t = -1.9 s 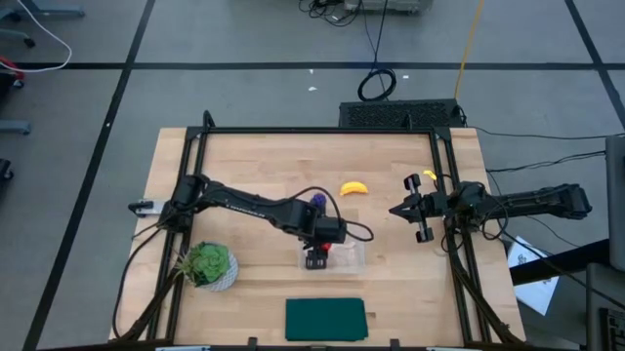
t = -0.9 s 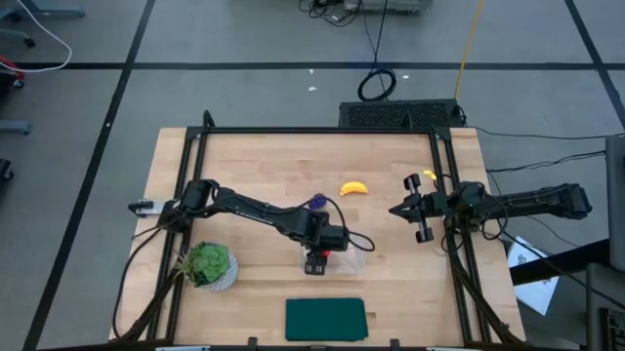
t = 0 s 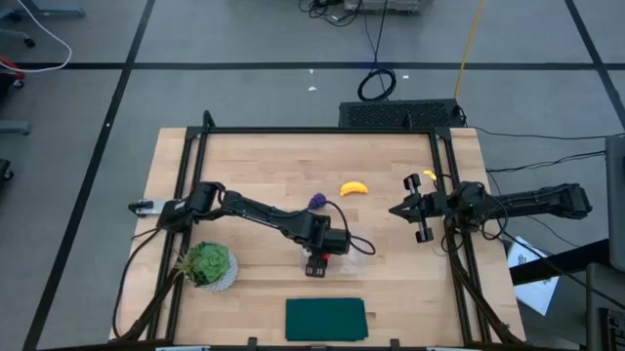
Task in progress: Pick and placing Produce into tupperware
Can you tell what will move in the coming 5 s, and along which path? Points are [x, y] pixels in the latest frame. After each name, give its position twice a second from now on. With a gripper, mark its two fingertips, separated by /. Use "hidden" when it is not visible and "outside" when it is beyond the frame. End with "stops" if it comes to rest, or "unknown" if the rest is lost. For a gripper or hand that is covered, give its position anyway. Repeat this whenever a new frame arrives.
robot's left gripper: [326, 242]/[324, 259] [325, 245]/[322, 262] [324, 244]/[322, 263] [326, 245]/[322, 264] [331, 239]/[327, 259] [328, 238]/[325, 249] [326, 239]/[325, 240] [321, 222]/[321, 222] [306, 210]/[306, 210] [291, 200]/[291, 200] [276, 192]/[276, 192]

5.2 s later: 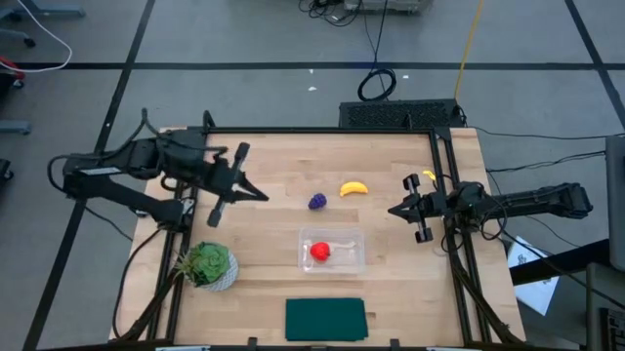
robot's left gripper: [269, 197]/[269, 197] [265, 186]/[265, 186] [268, 186]/[268, 186] [259, 189]/[259, 189] [255, 191]/[255, 191] [256, 198]/[256, 198] [249, 197]/[249, 197] stops

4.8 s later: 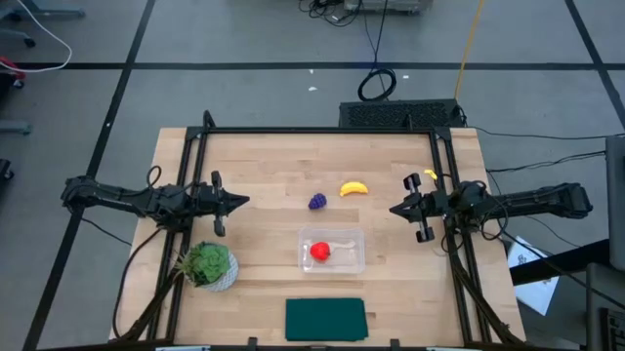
robot's right gripper: [390, 210]/[390, 210] [382, 199]/[382, 199] [376, 197]/[376, 197] [368, 181]/[368, 181] [357, 183]/[357, 183] [356, 182]/[356, 182] [353, 184]/[353, 184] [348, 184]/[348, 184] [347, 185]/[347, 185] [353, 167]/[354, 166] [352, 173]/[353, 167]

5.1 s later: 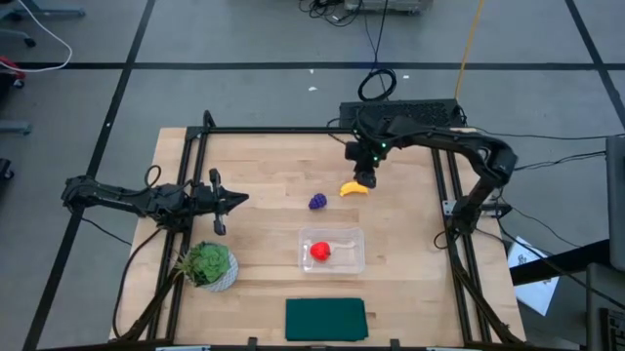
robot's right gripper: [354, 177]/[354, 170] [353, 183]/[352, 168] [354, 186]/[352, 171] [353, 186]/[352, 171] [355, 190]/[353, 175] [352, 190]/[351, 176] [352, 194]/[351, 179] [351, 193]/[350, 179] [350, 196]/[350, 182] stops

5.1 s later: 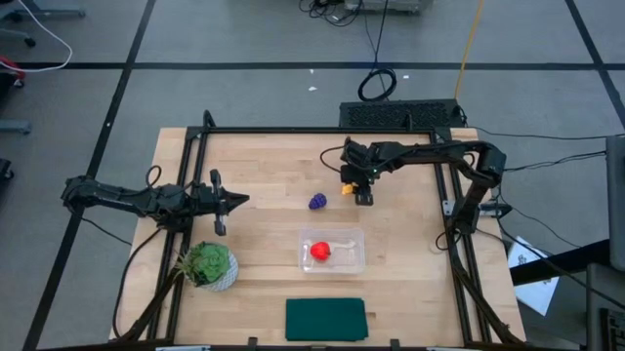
yellow banana: [353, 188] [349, 187] [343, 190] [342, 187] [342, 185] [343, 186] [350, 182] [359, 180] [377, 181] [385, 189] [383, 194]
robot's right gripper: [352, 191]/[352, 183] [348, 190]/[347, 182] [341, 194]/[340, 186] [341, 191]/[341, 183] [342, 190]/[341, 181] [341, 190]/[340, 181] [346, 183]/[345, 174] [355, 182]/[354, 172] [373, 183]/[372, 173] [382, 190]/[381, 180] [378, 194]/[378, 185]

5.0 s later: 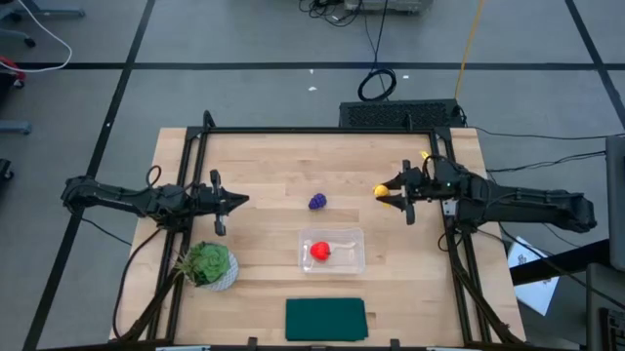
yellow banana: [383, 194] [382, 195] [382, 195] [379, 199] [362, 201] [351, 205] [344, 210] [338, 220] [337, 227] [337, 231] [336, 235]
robot's right gripper: [378, 194]/[378, 185] [377, 194]/[378, 186] [377, 194]/[377, 186] [376, 198]/[375, 189] [358, 202]/[357, 192] [342, 212]/[341, 202] [340, 218]/[339, 208] [338, 224]/[338, 215] [338, 230]/[339, 221] [337, 237]/[338, 228] [337, 242]/[336, 234]

